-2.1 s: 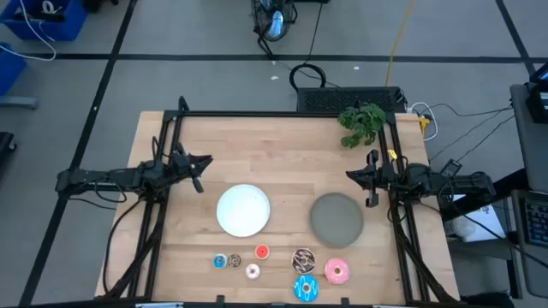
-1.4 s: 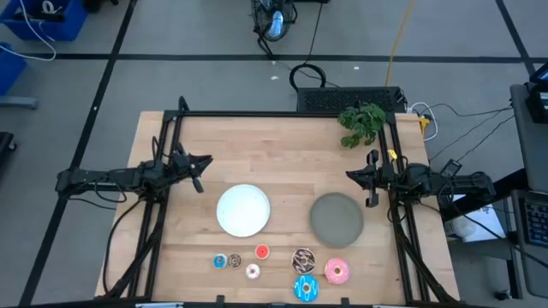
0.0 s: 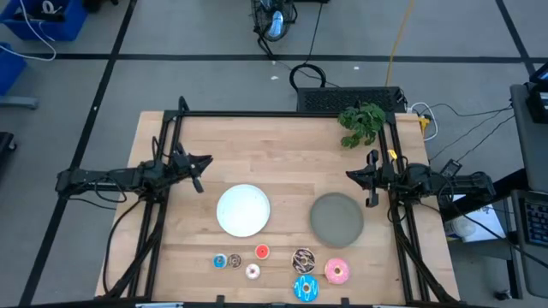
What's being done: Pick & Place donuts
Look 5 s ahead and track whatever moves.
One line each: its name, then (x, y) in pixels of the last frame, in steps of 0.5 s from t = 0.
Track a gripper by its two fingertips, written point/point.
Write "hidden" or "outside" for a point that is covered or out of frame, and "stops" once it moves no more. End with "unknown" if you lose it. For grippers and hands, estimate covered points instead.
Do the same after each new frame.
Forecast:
robot's right gripper: (346, 174)/(346, 174) (346, 174)/(346, 174) (346, 174)/(346, 174) (346, 174)/(346, 174) (344, 176)/(344, 176) (347, 176)/(347, 176) (342, 196)/(342, 196) (339, 235)/(339, 235) (342, 252)/(342, 251) (336, 269)/(331, 254) (336, 274)/(330, 258)

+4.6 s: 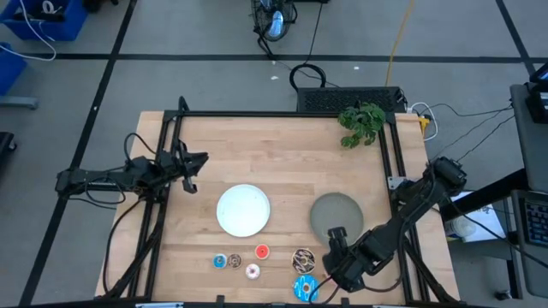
large pink donut: hidden hidden hidden hidden hidden (342, 250) (338, 230) (333, 211) (329, 205) (333, 207) (337, 208)
robot's right gripper: (336, 272)/(330, 256) (336, 274)/(330, 259) (336, 273)/(329, 259) (336, 272)/(330, 261) (336, 265)/(335, 264) (340, 245)/(340, 244) (342, 220)/(342, 219) (339, 207)/(339, 206) (327, 200)/(327, 200) (334, 205)/(334, 204) (335, 208)/(336, 203)

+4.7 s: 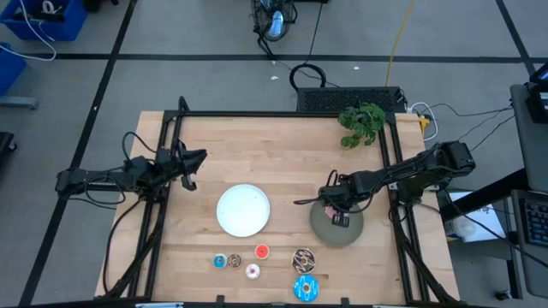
robot's left gripper: (207, 150)/(208, 153) (207, 150)/(208, 153) (207, 150)/(208, 153) (207, 150)/(208, 153) (208, 150)/(209, 153) (207, 150)/(208, 152) (219, 167)/(219, 169) (263, 175)/(264, 178) (299, 194)/(299, 197) (325, 212)/(325, 216) (331, 210)/(331, 213)
robot's right gripper: (334, 205)/(334, 204) (338, 210)/(340, 201) (337, 205)/(338, 192) (340, 214)/(339, 197) (338, 218)/(335, 200) (337, 211)/(337, 208) (333, 217)/(332, 200) (333, 216)/(332, 198) (330, 211)/(332, 192) (329, 206)/(332, 188) (333, 215)/(335, 197)

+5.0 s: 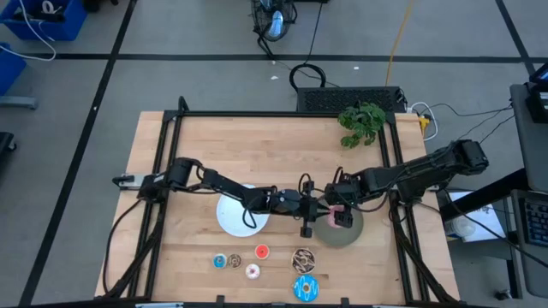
large pink donut: (337, 216) (331, 220) (330, 226) (330, 226) (330, 226) (330, 226) (330, 226) hidden (330, 226) stops
robot's left gripper: (331, 210)/(331, 213) (331, 213)/(331, 216) (332, 215)/(331, 217) (309, 205)/(309, 207) (261, 176)/(261, 176) (254, 172)/(254, 172) (253, 165)/(253, 166) stops
robot's right gripper: (333, 215)/(335, 197) (326, 217)/(328, 199) (330, 215)/(331, 196) (337, 214)/(339, 195) (333, 217)/(333, 197) (323, 232)/(320, 213) (312, 248)/(308, 228) (302, 254)/(296, 234) (303, 255)/(297, 236) (302, 260)/(296, 242) (303, 260)/(298, 244)

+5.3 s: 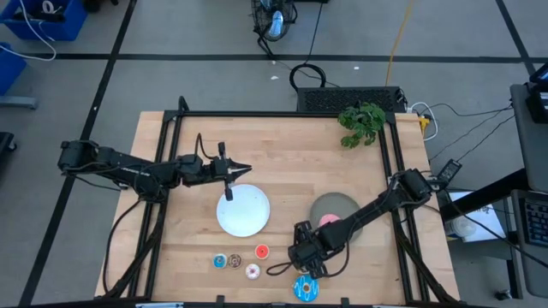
large chocolate striped donut: (305, 262) (307, 251) (316, 229) (325, 217) (330, 210) (335, 202) (337, 204) (337, 204) (329, 201) (326, 202) hidden
robot's right gripper: (303, 260)/(299, 247) (300, 250)/(299, 248) (315, 219)/(315, 218) (327, 209)/(328, 208) (334, 199)/(334, 198) (338, 195)/(338, 194) (338, 196)/(338, 196) (336, 197)/(336, 196) (329, 194)/(329, 194) (325, 196)/(325, 195) (326, 203)/(327, 193)

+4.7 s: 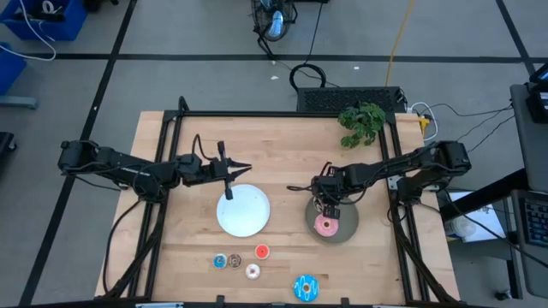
robot's right gripper: (323, 198)/(323, 195) (326, 202)/(328, 188) (322, 207)/(323, 191) (321, 224)/(320, 209) (314, 217)/(314, 216) (300, 238)/(300, 238) (306, 283)/(306, 283) (301, 281)/(301, 281) (303, 288)/(299, 275) stops

